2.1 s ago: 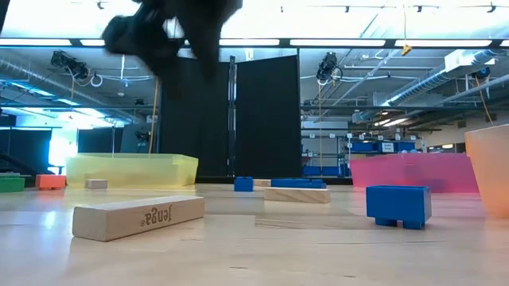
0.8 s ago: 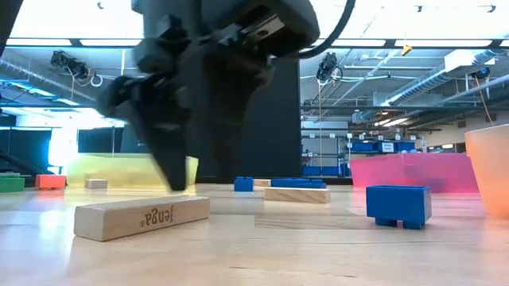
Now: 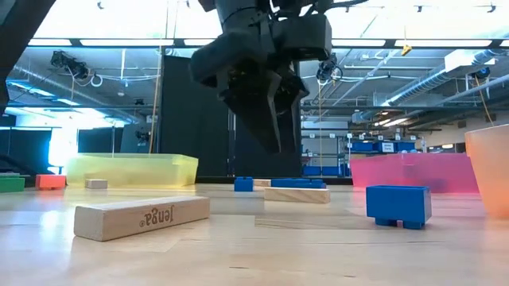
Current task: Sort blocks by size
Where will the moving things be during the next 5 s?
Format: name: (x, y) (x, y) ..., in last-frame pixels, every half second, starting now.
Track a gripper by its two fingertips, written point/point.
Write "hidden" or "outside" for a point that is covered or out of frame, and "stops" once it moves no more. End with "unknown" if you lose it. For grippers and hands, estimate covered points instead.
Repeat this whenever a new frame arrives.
wooden block: (297, 195) (297, 195) (297, 195) (299, 195) (264, 170) (220, 138) hidden hidden hidden hidden hidden
blue toy brick: (310, 188) (317, 189) (323, 189) (324, 189) (324, 189) (324, 189) (324, 189) (324, 189) (324, 189) (324, 189) (345, 167)
robot's left gripper: (289, 150)/(273, 151) (296, 176)/(271, 179) (291, 185)/(273, 189) (279, 199)/(267, 204) (280, 121)/(278, 120) (224, 109)/(224, 108) (151, 144)/(153, 145) (139, 146)/(141, 150) (141, 113)/(147, 113) (131, 97)/(138, 94) (128, 91)/(134, 84)
robot's right gripper: outside outside outside outside outside outside (338, 32)/(357, 44) (316, 88)/(338, 99) (322, 151)/(342, 151) (315, 192)/(334, 186) (322, 186)/(334, 183)

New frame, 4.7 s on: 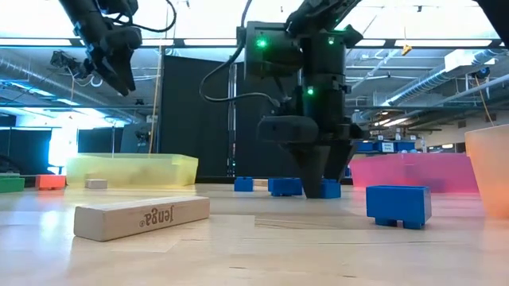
blue toy brick: (324, 189) (358, 153) (392, 117) hidden hidden hidden hidden hidden hidden hidden hidden
robot's left gripper: (126, 95)/(133, 91) (127, 83)/(133, 74) (127, 80)/(134, 71) (139, 73)/(148, 63) (149, 65)/(157, 55) (152, 62)/(158, 55) (155, 59)/(161, 52) (155, 59)/(161, 52) (155, 59)/(161, 52) (153, 60)/(160, 54) (160, 57)/(167, 51)
robot's right gripper: (314, 205)/(332, 199) (319, 125)/(331, 126) (375, 101)/(387, 100) (403, 143)/(425, 141) (390, 132)/(418, 130) (338, 106)/(358, 116) (290, 101)/(305, 108) (269, 142)/(283, 143) (271, 180)/(286, 180) (270, 180)/(274, 180) (267, 144)/(268, 144)

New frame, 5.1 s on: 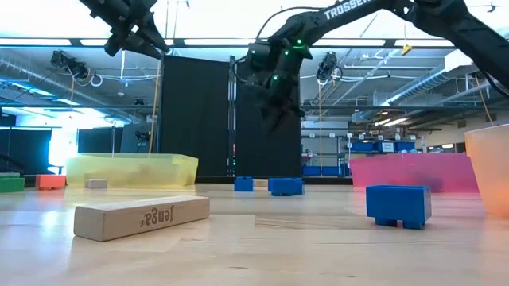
wooden block: hidden hidden hidden hidden (263, 149) (239, 70) (217, 14) (215, 10) (214, 8) (214, 10) (213, 12)
robot's left gripper: (162, 58)/(168, 52) (164, 64)/(171, 58) (164, 64)/(171, 58) (164, 65)/(171, 59) (165, 64)/(172, 58) (182, 42)/(187, 33) (204, 13)/(203, 1) (215, 17)/(214, 5) outside (216, 4)/outside (218, 12)/outside
robot's right gripper: (265, 138)/(266, 139) (257, 137)/(266, 139) (258, 181)/(274, 183) (267, 187)/(273, 187) (267, 157)/(273, 158) (237, 65)/(242, 71) (216, 14)/(220, 22) (213, 8)/(217, 16) outside/(213, 8) (211, 1)/(213, 10) (211, 3)/(213, 12)

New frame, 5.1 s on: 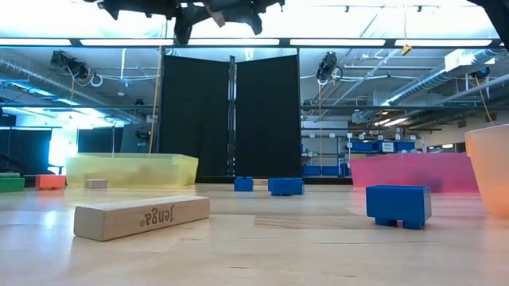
wooden block: (213, 12) (200, 38) (187, 64) (165, 102) (145, 139) (146, 151) hidden hidden hidden hidden hidden
blue toy brick: (243, 184) (243, 184) (243, 184) (243, 184) (243, 184) (243, 184) (244, 184) (251, 184) (300, 150) (361, 121) (414, 150)
robot's left gripper: (219, 15)/(218, 2) (222, 10)/(221, 1) (217, 29)/(218, 21) (161, 105)/(167, 101) (146, 145)/(155, 142) (140, 148)/(152, 145) (140, 148)/(152, 145) (141, 148)/(151, 145) (141, 148)/(152, 145) (136, 148)/(147, 146) (135, 127)/(147, 123)
robot's right gripper: (211, 4)/(213, 12) (212, 3)/(215, 12) (219, 22)/(227, 35) (233, 65)/(246, 78) (243, 107)/(258, 118) (237, 136)/(248, 142) (234, 189)/(245, 188) (238, 195)/(245, 194) (271, 136)/(280, 137) (348, 128)/(360, 128) (402, 153)/(419, 154)

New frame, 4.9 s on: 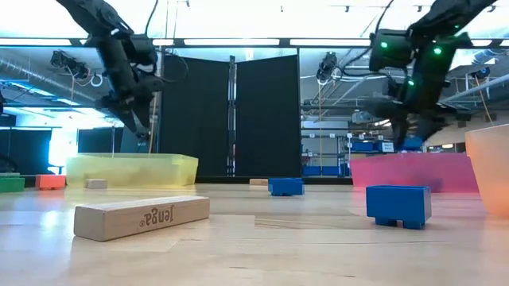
blue toy brick: (410, 143) (429, 176) stops
blue toy brick: (398, 207) (398, 207) (398, 207) (398, 207) (398, 207) (400, 207) (401, 207) (413, 209) (408, 197) (378, 163) (348, 129)
robot's left gripper: (135, 131)/(147, 128) (133, 119)/(146, 115) (132, 119)/(144, 115) (127, 120)/(139, 117) (117, 122)/(127, 121) stops
robot's right gripper: (395, 149)/(411, 149) (403, 156)/(425, 156) (334, 81)/(343, 94) (306, 46)/(313, 63) (330, 87)/(361, 110) (359, 145)/(410, 163) (373, 195)/(407, 197) (382, 190)/(409, 196) (408, 187)/(449, 199) (419, 218)/(439, 221) (323, 154)/(344, 159)

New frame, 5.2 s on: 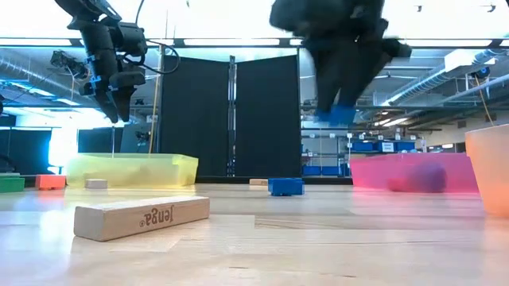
blue toy brick: (336, 115) (366, 140) (397, 165) (415, 180) stops
robot's left gripper: (115, 122)/(125, 121) (132, 105)/(141, 102) (147, 91)/(161, 85) (124, 94)/(145, 90) (25, 102)/(44, 105) outside outside outside outside outside (160, 118)/(170, 117)
robot's right gripper: (326, 116)/(343, 118) (385, 83)/(397, 81) (416, 134)/(432, 134) (408, 141)/(428, 139) (391, 138)/(409, 141) (389, 135)/(409, 142) (387, 132)/(405, 140) (386, 130)/(401, 138) (382, 128)/(397, 137) (380, 127)/(392, 135) (379, 127)/(388, 134)

